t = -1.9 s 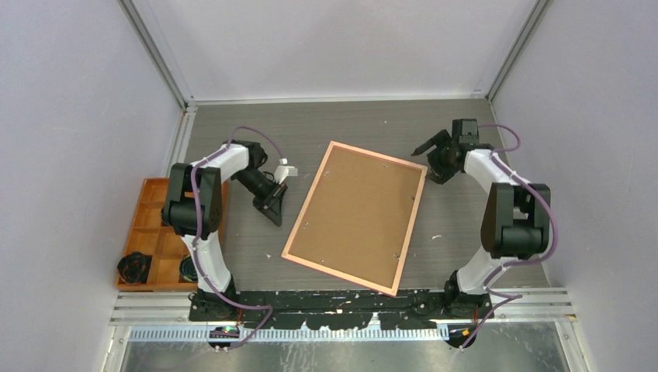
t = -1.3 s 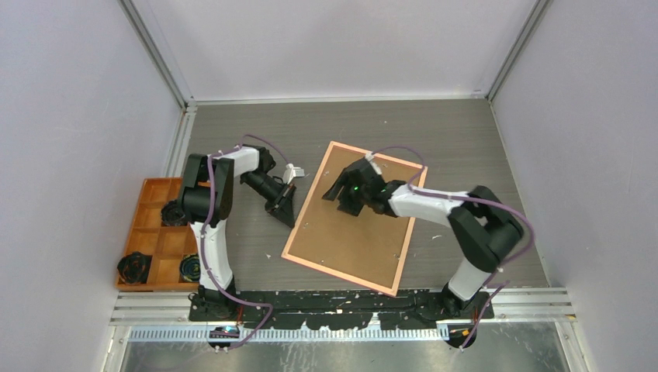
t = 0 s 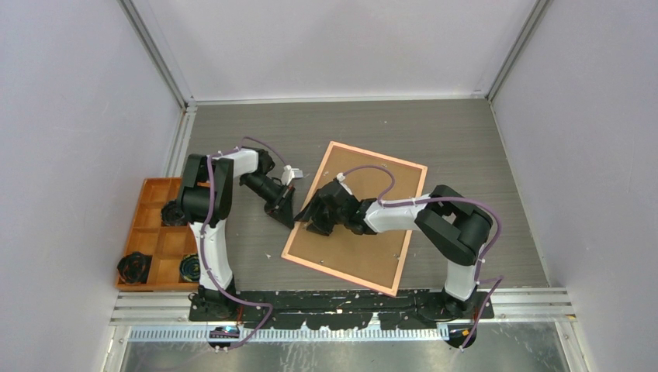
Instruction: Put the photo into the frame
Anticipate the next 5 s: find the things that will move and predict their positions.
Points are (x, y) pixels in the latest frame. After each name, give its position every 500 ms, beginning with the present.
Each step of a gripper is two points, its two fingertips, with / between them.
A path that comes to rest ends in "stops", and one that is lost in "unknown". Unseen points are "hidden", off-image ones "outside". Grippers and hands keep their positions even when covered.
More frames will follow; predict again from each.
robot's left gripper: (294, 227)/(294, 227) (294, 227)/(294, 227) (294, 227)/(294, 227) (297, 207)/(300, 207) (307, 197)/(308, 197) (308, 197)/(309, 197) (309, 198)/(310, 198) (309, 199)/(311, 198) (310, 199)/(311, 198) (306, 200)/(308, 200) (290, 217)/(293, 218)
robot's right gripper: (296, 219)/(307, 227) (294, 216)/(305, 224) (294, 214)/(304, 223) (321, 174)/(335, 188) (327, 166)/(341, 179) (321, 162)/(332, 174) (314, 164)/(326, 176) (315, 164)/(326, 175) (315, 163)/(326, 174) (315, 157)/(330, 172) (422, 145)/(436, 169)

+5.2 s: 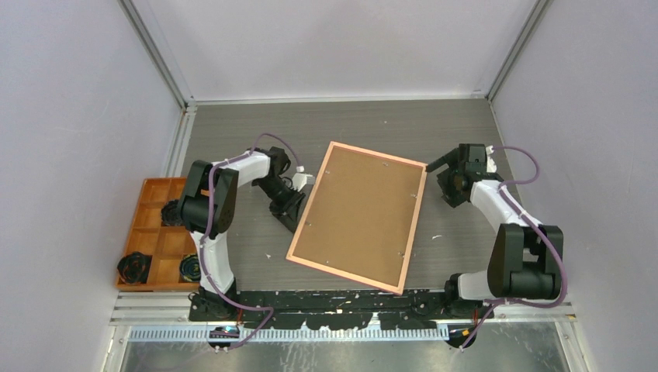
pink picture frame with photo: (360, 215) (362, 212) (361, 193) (362, 207) (362, 214) (362, 214) (360, 213) (361, 209) stops
robot's left gripper: (293, 229)/(295, 230) (302, 235)/(304, 237) (321, 235)/(323, 236) (335, 251)/(337, 254) (281, 186)/(284, 186) (281, 202)/(283, 202) (283, 215)/(284, 215) (286, 231)/(288, 231) (289, 212)/(290, 212) stops
robot's right gripper: (428, 171)/(443, 196) (399, 157)/(412, 180) (353, 121)/(367, 140) (334, 140)/(352, 156) (372, 136)/(393, 153) (418, 193)/(437, 216) (416, 196)/(433, 218) (412, 171)/(428, 193) (416, 152)/(432, 173) (330, 177)/(346, 189) (297, 187)/(310, 197)

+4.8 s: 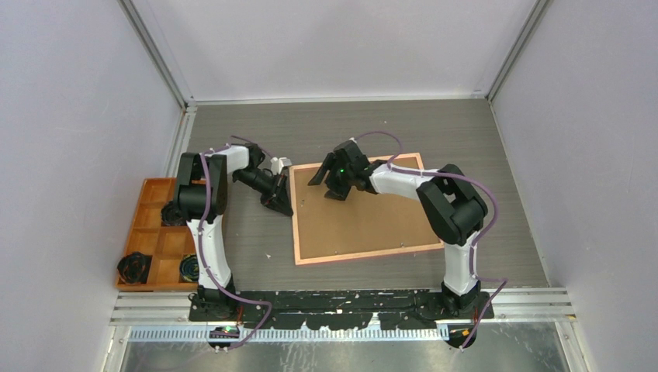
robot's right gripper: (311, 183)/(326, 194) (295, 187)/(308, 198) (295, 188)/(308, 199) (292, 191)/(305, 202) (290, 190)/(303, 201) (288, 189)/(301, 200) (287, 189)/(300, 199) (286, 190)/(300, 199) (290, 192)/(304, 199) stops

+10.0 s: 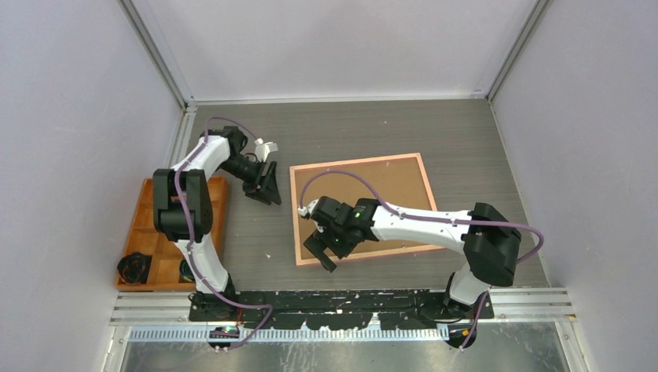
pink picture frame with photo: (365, 208) (365, 208) (365, 208) (355, 195) (350, 189) (350, 189) (350, 189) (347, 191) (343, 191) (342, 187) (344, 184)
robot's left gripper: (271, 203)/(281, 202) (266, 205)/(276, 206) (260, 203)/(271, 203) (248, 195)/(259, 194) (248, 199)/(264, 200) (251, 206)/(264, 213) (252, 205)/(264, 216) (249, 200)/(258, 228) (267, 199)/(267, 232) (282, 187)/(278, 205) (285, 171)/(284, 176)
robot's right gripper: (327, 265)/(347, 243) (331, 268)/(342, 246) (326, 262)/(333, 247) (295, 225)/(303, 215) (316, 224)/(328, 210) (317, 227)/(327, 216) (325, 235)/(335, 223) (327, 232)/(331, 226) (309, 217)/(313, 213) (308, 206)/(311, 203) (310, 195)/(318, 190)

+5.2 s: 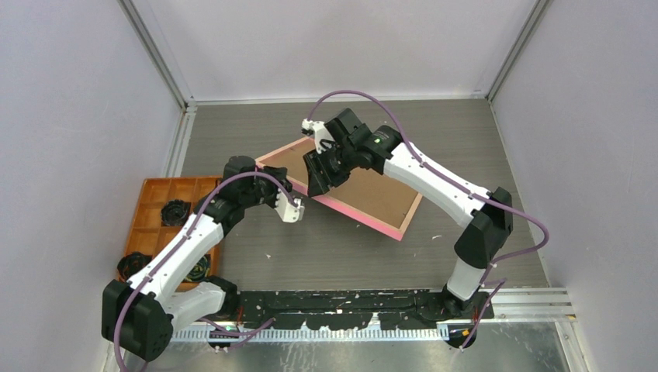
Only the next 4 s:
pink picture frame with photo: (344, 182) (342, 179) (342, 179) (341, 177) (330, 171) (339, 178) (340, 190) (341, 197) (342, 200)
robot's left gripper: (285, 170)/(284, 175) (280, 167)/(279, 174) (280, 168)/(279, 175) (280, 167)/(279, 174) (268, 127)/(276, 159) (252, 128)/(268, 159) (256, 158)/(273, 182) (256, 167)/(274, 189) (255, 172)/(274, 192)
robot's right gripper: (310, 194)/(321, 187) (327, 197)/(342, 172) (335, 203)/(345, 176) (337, 191)/(341, 180) (325, 165)/(331, 158) (349, 149)/(356, 149) (373, 180)/(378, 183) (378, 192)/(383, 195) (382, 191)/(399, 202)

